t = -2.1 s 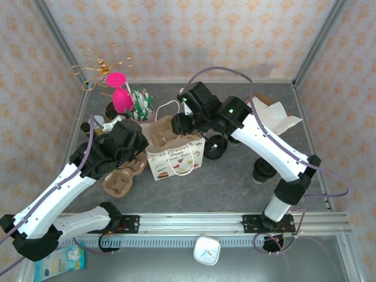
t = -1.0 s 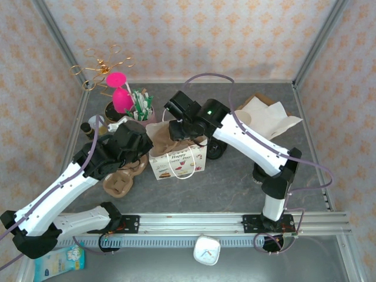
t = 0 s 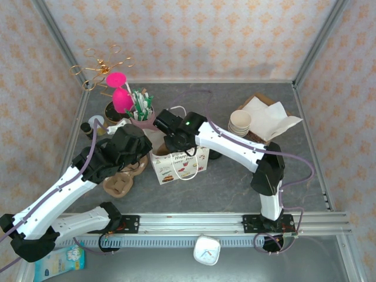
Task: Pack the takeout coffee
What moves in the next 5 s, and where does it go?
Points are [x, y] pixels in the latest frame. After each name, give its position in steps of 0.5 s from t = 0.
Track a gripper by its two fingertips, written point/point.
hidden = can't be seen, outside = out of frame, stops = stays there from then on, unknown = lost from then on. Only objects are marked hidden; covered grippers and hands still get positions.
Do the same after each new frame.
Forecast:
robot's left gripper: [147, 141]/[147, 141] [147, 142]/[148, 142] [148, 141]/[148, 141] [147, 141]/[147, 141] [145, 140]/[145, 140] [138, 142]/[147, 137] [136, 124]/[152, 122] [162, 121]/[178, 129] [168, 124]/[182, 135] [170, 126]/[174, 129] [170, 130]/[170, 130]
robot's right gripper: [173, 148]/[181, 146] [174, 153]/[182, 151] [171, 154]/[183, 151] [167, 152]/[183, 148] [164, 146]/[186, 141] [165, 141]/[188, 137] [166, 133]/[191, 130] [200, 123]/[225, 126] [205, 129]/[230, 133] [204, 127]/[229, 131] [202, 127]/[227, 131]

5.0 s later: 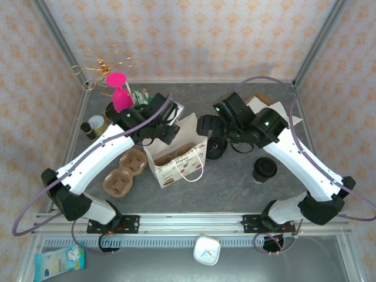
white printed paper bag: [176, 150] [174, 147] [170, 137] stops
brown pulp cup carrier: [177, 159] [175, 155] [168, 148] stops
black lidded coffee cup: [264, 170] [264, 170] [264, 170] [264, 170] [264, 170] [264, 170] [264, 170] [264, 170] [262, 171] [253, 166] [236, 160]
robot's left gripper: [170, 130]/[170, 130] [160, 130]/[161, 130] [151, 131]/[151, 131] [145, 128]/[154, 125] [149, 124]/[160, 123] [164, 122]/[175, 124] [165, 123]/[176, 124] [165, 122]/[176, 124] [164, 123]/[175, 125] [152, 126]/[164, 126] [138, 136]/[152, 133]
robot's right gripper: [202, 127]/[227, 131] [202, 126]/[227, 129] [202, 127]/[226, 130] [209, 125]/[234, 129] [252, 136]/[274, 148] [258, 159]/[277, 173] [257, 159]/[275, 173] [258, 162]/[274, 173] [258, 163]/[272, 171] [251, 159]/[265, 166] [233, 154]/[247, 158]

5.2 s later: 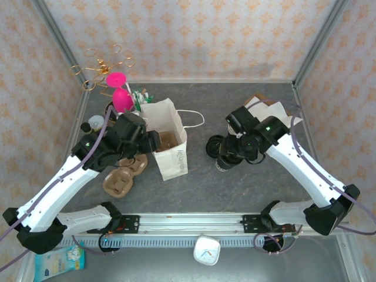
white printed paper bag: [168, 139] [165, 140] [162, 141] [160, 139] [163, 137] [163, 133] [164, 131] [168, 131] [174, 132] [178, 140] [181, 145]
brown pulp cup carrier: [167, 150] [165, 150] [162, 151] [161, 148] [163, 147] [164, 144] [165, 142] [167, 141] [173, 142] [180, 149] [182, 152]
black lidded coffee cup: [229, 157] [218, 154] [208, 150] [205, 150] [197, 147] [193, 143] [190, 137] [185, 131] [183, 131] [181, 135] [183, 143]
robot's left gripper: [142, 142]/[156, 139] [145, 144]/[152, 143] [141, 140]/[141, 140] [140, 136]/[140, 136] [144, 133]/[144, 133] [146, 128]/[146, 129] [145, 127]/[145, 127] [150, 127]/[151, 127] [156, 128]/[157, 128] [160, 142]/[161, 142] [158, 140]/[167, 135]
robot's right gripper: [226, 151]/[241, 154] [212, 147]/[227, 147] [204, 147]/[219, 146] [202, 148]/[217, 147] [199, 142]/[214, 141] [193, 138]/[208, 138] [194, 135]/[209, 134] [190, 125]/[204, 125] [183, 127]/[198, 127] [179, 130]/[194, 129] [181, 137]/[196, 135]

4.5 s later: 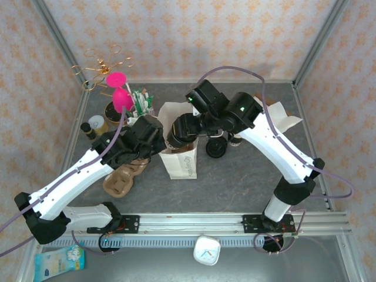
white printed paper bag: [178, 140] [181, 145] [182, 145] [183, 145] [184, 145] [184, 146] [184, 149] stops
brown pulp cup carrier: [180, 149] [182, 152] [182, 152] [182, 153] [183, 153] [183, 154] [183, 156] [183, 157] hidden hidden hidden
black lidded coffee cup: [181, 135] [183, 143] [184, 144] [182, 145] [182, 145] [182, 147] [181, 151] [181, 154] [184, 154] stops
robot's left gripper: [160, 142]/[161, 142] [158, 140]/[167, 135] [142, 124]/[155, 118] [149, 115]/[164, 111] [151, 105]/[165, 102] [158, 111]/[169, 110] [162, 116]/[164, 116] [158, 119]/[160, 118] [154, 121]/[157, 119] [153, 122]/[159, 119] [158, 115]/[159, 115]
robot's right gripper: [179, 130]/[194, 129] [181, 137]/[196, 135] [180, 139]/[195, 137] [177, 139]/[192, 138] [178, 140]/[193, 139] [178, 141]/[193, 139] [178, 145]/[193, 143] [175, 149]/[189, 146] [178, 153]/[193, 150] stops

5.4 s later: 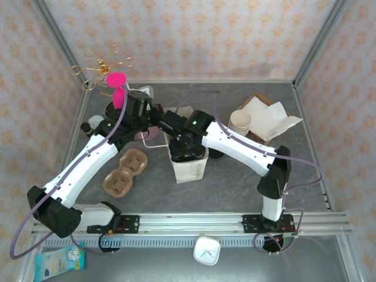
robot's left gripper: [161, 111]/[161, 111] [161, 111]/[162, 111] [159, 111]/[160, 111] [154, 113]/[160, 111] [146, 110]/[153, 107] [144, 111]/[152, 108] [144, 113]/[152, 110] stops

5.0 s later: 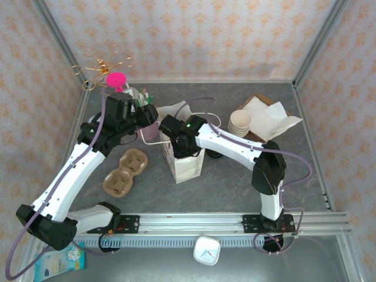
robot's right gripper: [177, 158]/[190, 154] [177, 158]/[190, 155] [178, 158]/[191, 155] [178, 158]/[191, 155] [177, 158]/[191, 155] [174, 155]/[192, 151] [172, 150]/[193, 146] [169, 146]/[191, 141] [167, 140]/[190, 136] [168, 135]/[188, 131] [169, 123]/[189, 121]

